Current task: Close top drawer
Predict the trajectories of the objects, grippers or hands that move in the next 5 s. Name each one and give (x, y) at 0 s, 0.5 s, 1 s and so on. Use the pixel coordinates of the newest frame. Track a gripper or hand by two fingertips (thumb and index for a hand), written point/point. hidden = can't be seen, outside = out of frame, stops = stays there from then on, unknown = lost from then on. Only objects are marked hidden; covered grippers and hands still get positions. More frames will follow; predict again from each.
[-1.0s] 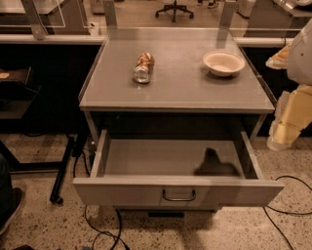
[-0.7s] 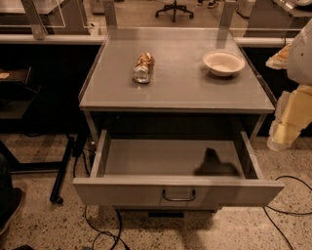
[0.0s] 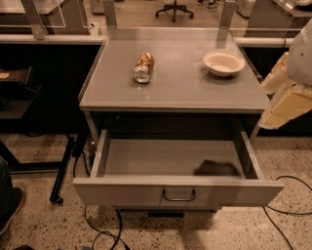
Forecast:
grey top drawer: (176, 167) (176, 167) (176, 167) (176, 167) (176, 167) (176, 167) (176, 167) (176, 167) (175, 165) (176, 160) (175, 151)
robot gripper with yellow fingers: (261, 125)/(262, 88) (261, 112)/(260, 99) (264, 115)/(263, 110) (266, 146)/(265, 141) (262, 187)/(261, 182) (252, 201)/(251, 196) (244, 208)/(243, 203) (237, 211)/(236, 206) (226, 200)/(225, 196) (223, 192)/(222, 188) (222, 184)/(221, 181)
human hand: outside outside outside outside (2, 194)/(7, 181) outside outside (1, 166)/(1, 155) (1, 156)/(1, 148) (2, 142)/(1, 133) (1, 141)/(0, 134)

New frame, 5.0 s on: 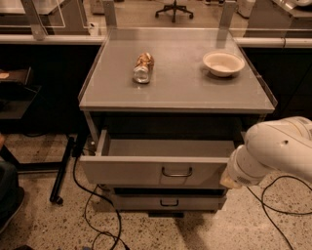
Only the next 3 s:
grey top drawer: (175, 151) (175, 146) (175, 144) (173, 140) (173, 137) (173, 135) (173, 132)
robot gripper with yellow fingers: (222, 184)/(221, 181) (218, 174)/(217, 170) (215, 166)/(214, 163) (214, 160)/(213, 156) (213, 156)/(212, 152) (213, 153)/(212, 149) (213, 150)/(212, 146)
human hand: (1, 141)/(0, 134) (1, 137)/(0, 127) (1, 124)/(2, 115) (2, 115)/(2, 105) outside outside outside

